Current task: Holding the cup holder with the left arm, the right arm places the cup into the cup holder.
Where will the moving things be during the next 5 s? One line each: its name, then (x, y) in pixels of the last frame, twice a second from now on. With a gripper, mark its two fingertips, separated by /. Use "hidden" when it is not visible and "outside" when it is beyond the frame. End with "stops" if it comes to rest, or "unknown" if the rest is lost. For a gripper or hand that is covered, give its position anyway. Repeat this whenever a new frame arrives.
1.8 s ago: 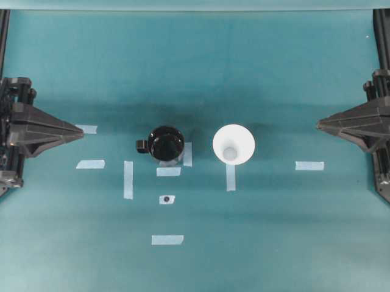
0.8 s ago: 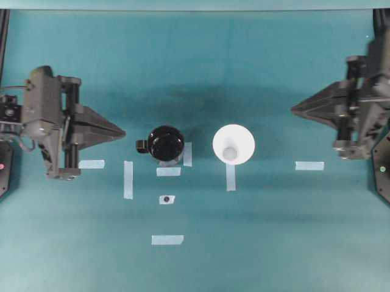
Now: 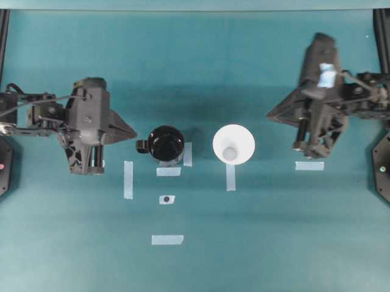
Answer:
robot's left gripper: (136, 133)/(136, 134) (142, 138)/(142, 139) (146, 137)/(145, 138) (145, 126)/(143, 149) (148, 121)/(146, 161) (148, 128)/(145, 166) (148, 129)/(146, 166) (150, 127)/(148, 163) stops
robot's right gripper: (272, 115)/(272, 115) (257, 115)/(257, 115) (256, 118)/(256, 117) (245, 136)/(256, 98) (238, 134)/(249, 96) (238, 138)/(248, 101) (236, 141)/(246, 105) (236, 144)/(245, 109) stops

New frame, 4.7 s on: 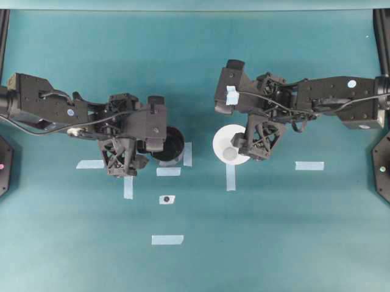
black cup holder with handle: (165, 145) (165, 143) (166, 143) (169, 141) (173, 139) (181, 142) (185, 144) (191, 143) (200, 142) (208, 141) (211, 141)
white cup: (233, 144) (234, 143) (234, 142) (234, 139) (235, 134) (243, 126) (256, 117) (260, 107) (250, 108) (236, 118) (227, 127)
robot's left gripper: (153, 126)/(151, 162) (152, 131)/(150, 158) (150, 140)/(149, 150) (151, 139)/(151, 148) (155, 136)/(155, 145) (162, 139)/(161, 149) (164, 141)/(163, 151) (173, 140)/(172, 150) (181, 139)/(180, 149) (189, 138)/(188, 148) (192, 137)/(191, 147)
robot's right gripper: (234, 143)/(244, 108) (235, 141)/(244, 110) (238, 128)/(239, 125) (237, 127)/(237, 126) (237, 118)/(238, 117) (245, 110)/(245, 109) (261, 98)/(261, 97) (264, 87)/(264, 86) (253, 90)/(253, 89) (236, 103)/(237, 102) (232, 109)/(233, 108)

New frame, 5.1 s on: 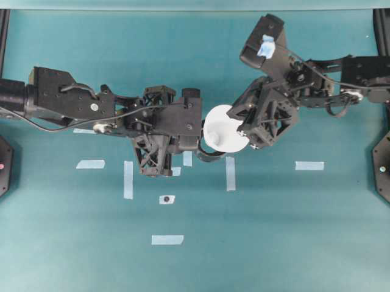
black cup holder with handle: (211, 141) (211, 141) (211, 141) (211, 140) (211, 140) (213, 139) (209, 142) (208, 145) (207, 149) (206, 152) (204, 153)
white cup: (226, 129) (219, 134) (218, 136) (218, 136) (219, 135) (221, 134) (216, 137) (213, 140) (212, 144) (210, 146) (207, 147)
robot's left gripper: (192, 137)/(191, 147) (193, 136)/(192, 146) (194, 136)/(193, 146) (194, 136)/(194, 146) (195, 135)/(195, 146) (197, 135)/(197, 145) (191, 139)/(190, 149) (189, 142)/(189, 151) (189, 148)/(190, 158) (187, 151)/(187, 160) (186, 151)/(187, 161)
robot's right gripper: (231, 112)/(231, 111) (225, 116)/(226, 115) (222, 119)/(223, 118) (222, 118)/(223, 118) (212, 133)/(228, 108) (211, 135)/(229, 104) (225, 135)/(242, 104) (234, 137)/(252, 106) stops

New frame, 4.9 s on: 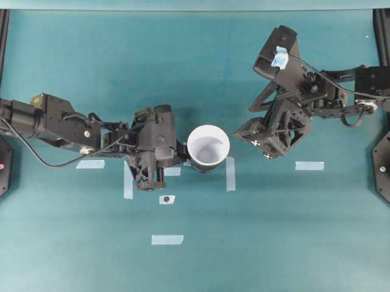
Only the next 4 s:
robot's left gripper: (187, 151)/(187, 160) (185, 139)/(186, 174) (185, 139)/(185, 173) (183, 136)/(183, 171) (172, 135)/(172, 170) (161, 131)/(161, 167) (159, 131)/(159, 167) (159, 133)/(159, 169) unknown

